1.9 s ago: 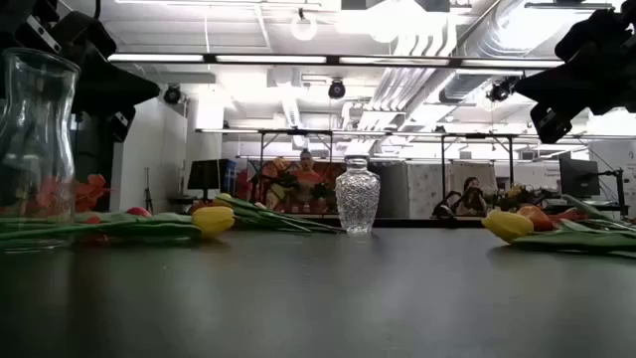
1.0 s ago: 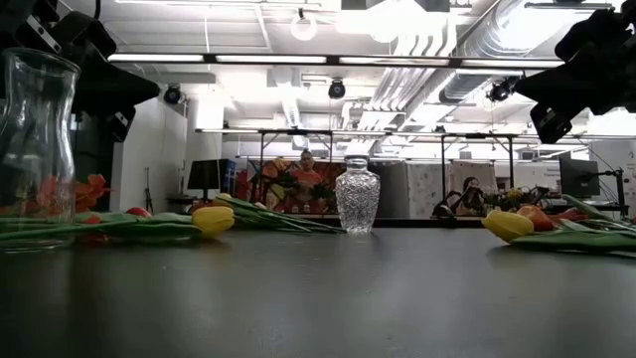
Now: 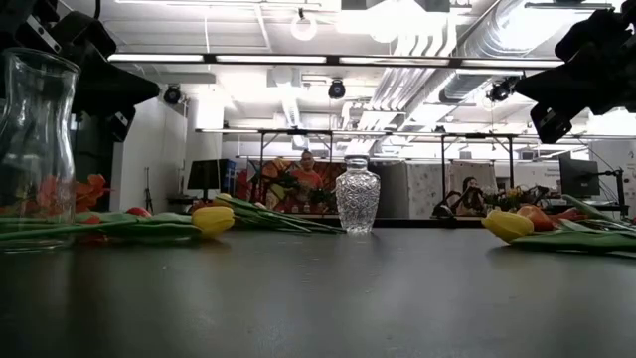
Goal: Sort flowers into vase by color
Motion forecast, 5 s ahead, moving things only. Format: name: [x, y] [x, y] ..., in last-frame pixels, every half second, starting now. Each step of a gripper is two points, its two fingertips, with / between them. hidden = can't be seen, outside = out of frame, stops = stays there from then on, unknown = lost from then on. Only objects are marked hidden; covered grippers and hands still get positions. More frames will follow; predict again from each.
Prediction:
yellow tulip: [144, 228] [144, 228] [144, 228] [144, 228] [144, 228] [144, 228] [144, 228] [144, 228] [145, 228] [150, 224] [164, 200]
pink tulip: [154, 222] [154, 222] [154, 222] [154, 222] [154, 222] [154, 222] [154, 222] [154, 222] [154, 222] [159, 222] [172, 217]
left gripper: [159, 91]/[157, 87] [159, 91]/[157, 87] [159, 91]/[157, 87] [169, 26]/[167, 22] [207, 89]/[214, 82] [240, 124]/[254, 109] [215, 162]/[229, 149] [191, 199]/[204, 188] [181, 230]/[190, 221] [191, 226]/[195, 223] [206, 197]/[210, 194]

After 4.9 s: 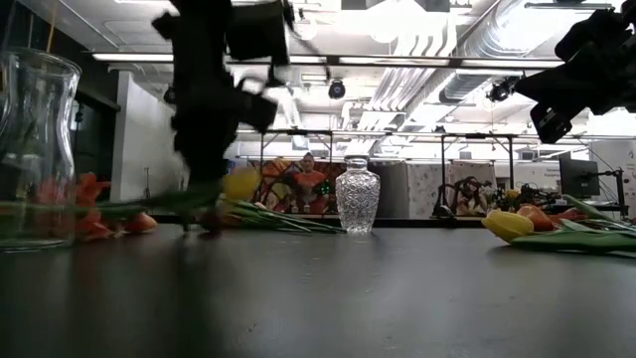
yellow tulip: [164, 200] hidden hidden [338, 30] [354, 70] [352, 96] [340, 111] stops
pink tulip: [169, 215] [184, 224] [200, 234] stops
left gripper: [206, 197]/[210, 194] outside outside [329, 0]/[329, 0] [354, 39]/[353, 35] [351, 69]/[359, 57] [316, 69]/[330, 54] [279, 83]/[290, 63] [270, 151]/[291, 138] [266, 187]/[291, 178] [266, 202]/[291, 195]

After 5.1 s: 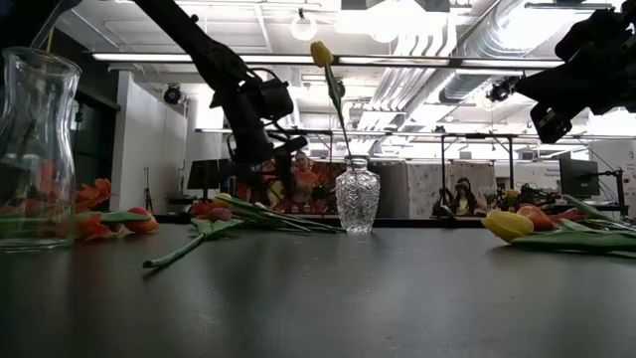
yellow tulip: [268, 214] [268, 215] [265, 216] [266, 217] [265, 214] [263, 211] [260, 215] [258, 215] [258, 215] [261, 209] [261, 192]
orange flower with green stem: [253, 219] [253, 219] [253, 219] [253, 219] [250, 219] [247, 220] [245, 220] [242, 220] [240, 219] stops
left gripper: [266, 205]/[291, 199] [269, 214]/[290, 209] [265, 221]/[284, 215] [270, 221]/[281, 217] [267, 217]/[274, 215] [262, 213]/[267, 211] [257, 213]/[268, 211] [254, 214]/[268, 211] [255, 215]/[265, 214] [259, 209]/[262, 208] [259, 190]/[262, 189]

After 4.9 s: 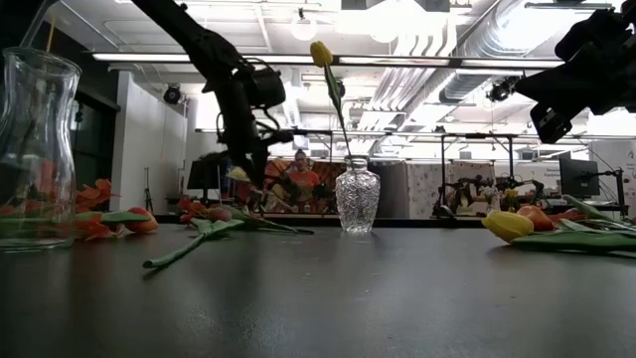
yellow tulip: [261, 192] [261, 191] [252, 119] [308, 75] [364, 30] [344, 54] [330, 75] [338, 82] [337, 68] [341, 75] [344, 82]
left gripper: [259, 190]/[262, 189] [259, 188]/[262, 187] [252, 119]/[255, 118] [307, 71]/[308, 68] [362, 22]/[360, 18] [344, 51]/[342, 47] [331, 75]/[329, 72] [338, 80]/[337, 77] [340, 72]/[339, 69] [343, 82]/[342, 79] [347, 89]/[346, 86]

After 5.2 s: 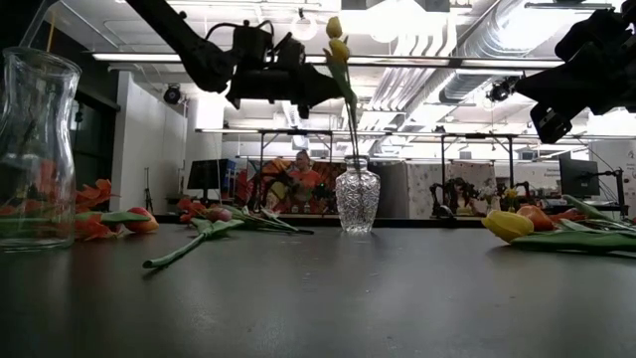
yellow tulip: [345, 85] [340, 111] [337, 109] [334, 116] stops
yellow tulip: [563, 237] [563, 237] [563, 237] [563, 237] [563, 237] [563, 237] [563, 237] [563, 237] [563, 237] [560, 217] [556, 198]
left gripper: [349, 92]/[348, 87] [343, 104]/[344, 88] [333, 108]/[336, 91] [297, 108]/[300, 96] [280, 79]/[282, 61] [261, 48]/[267, 21] [257, 40]/[265, 13] [245, 39]/[252, 13] [231, 39]/[235, 14] stops
right gripper: [514, 88]/[516, 85] [514, 88]/[516, 85] [514, 88]/[516, 85] [514, 88]/[516, 85] [514, 88]/[516, 85] [508, 34]/[509, 30] outside outside [573, 186]/[555, 173] [561, 193]/[550, 185] [550, 200]/[546, 197]

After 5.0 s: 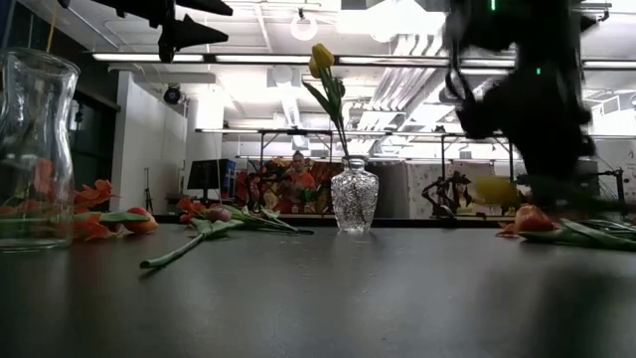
yellow tulip: [556, 198] [380, 42] [366, 65] [367, 77] [367, 90] [369, 102] [375, 95] [372, 101] [372, 107] [365, 111] [351, 115]
right gripper: [550, 200]/[546, 197] [379, 24]/[378, 20] [370, 31]/[369, 27] [370, 43]/[368, 38] [370, 55]/[368, 50] [371, 68]/[357, 54] [381, 59]/[365, 42] [378, 75]/[363, 54] [398, 107]/[386, 89] [465, 125]/[457, 115] [518, 126]/[513, 123]

